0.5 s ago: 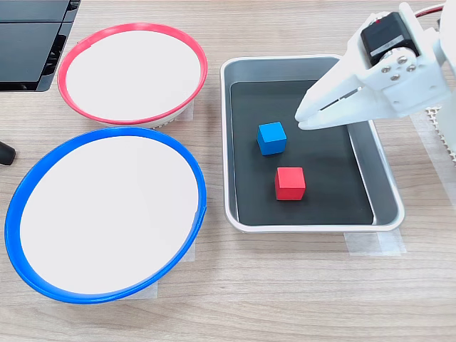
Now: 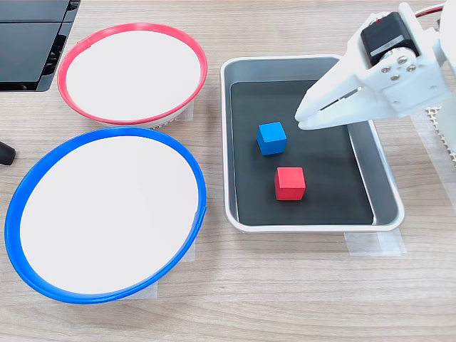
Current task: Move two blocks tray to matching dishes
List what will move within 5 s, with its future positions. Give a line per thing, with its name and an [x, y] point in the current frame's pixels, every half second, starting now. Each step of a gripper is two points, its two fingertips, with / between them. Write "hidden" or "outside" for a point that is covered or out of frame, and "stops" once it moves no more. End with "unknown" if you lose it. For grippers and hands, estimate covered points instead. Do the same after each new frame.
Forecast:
red cube: [290, 184] [290, 184] [290, 184] [293, 184] [290, 172] [237, 112] [160, 65] [132, 82] [120, 89] stops
blue cube: [271, 138] [271, 138] [271, 138] [271, 138] [271, 138] [271, 138] [271, 138] [271, 138] [271, 138] [270, 136] [247, 137]
gripper: [306, 108]/[306, 108] [306, 108]/[306, 108] [320, 87]/[320, 87] [308, 159]/[267, 165] [297, 181]/[287, 183] [216, 46]/[204, 42] [144, 81]/[120, 75] [215, 55]/[194, 53] [275, 106]/[252, 111] [277, 138]/[262, 142] [207, 121]/[195, 122]

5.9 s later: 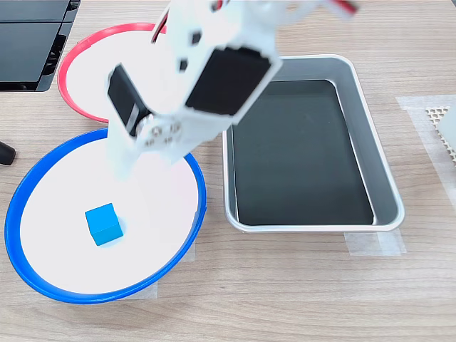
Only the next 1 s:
gripper: [147, 135]/[143, 135] [257, 67]/[257, 67] [300, 97]/[300, 97]

